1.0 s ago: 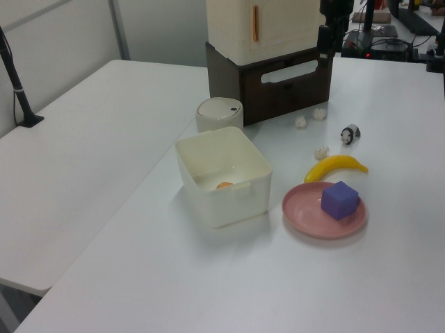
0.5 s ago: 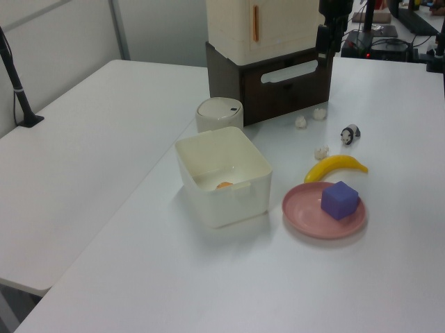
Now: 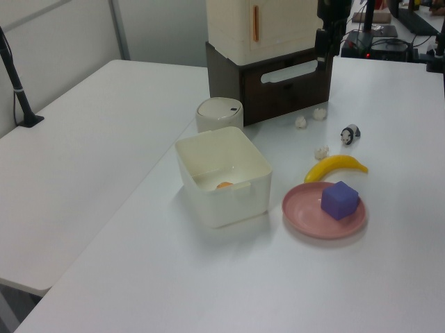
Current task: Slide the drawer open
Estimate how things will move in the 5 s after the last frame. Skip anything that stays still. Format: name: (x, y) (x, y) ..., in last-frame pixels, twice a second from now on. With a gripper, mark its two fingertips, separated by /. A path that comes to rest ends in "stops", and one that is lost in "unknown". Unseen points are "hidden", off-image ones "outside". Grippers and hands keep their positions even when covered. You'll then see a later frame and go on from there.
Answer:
gripper: (334, 54)/(322, 68) (334, 55)/(322, 68) (333, 54)/(321, 68) (329, 65)/(318, 80) (327, 70)/(316, 85) (325, 48)/(312, 61) (326, 58)/(323, 73) (330, 63)/(339, 78) (323, 63)/(337, 78) (317, 68)/(335, 82) (306, 61)/(322, 76)

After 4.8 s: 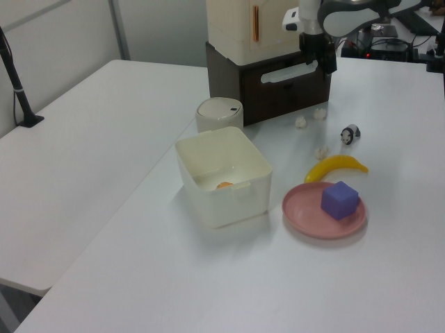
dark brown drawer with white handle: (286, 71) (286, 71) (286, 71) (287, 72) (290, 74) (292, 76) (294, 78) (298, 80) stops
gripper: (310, 63)/(326, 78) (302, 62)/(318, 78) (300, 72)/(316, 87) (301, 73)/(317, 89) (303, 77)/(319, 91) (307, 79)/(323, 92) (312, 83)/(330, 95) (316, 86)/(335, 97) (323, 65)/(336, 77) (341, 34)/(336, 46) (348, 36)/(332, 46)

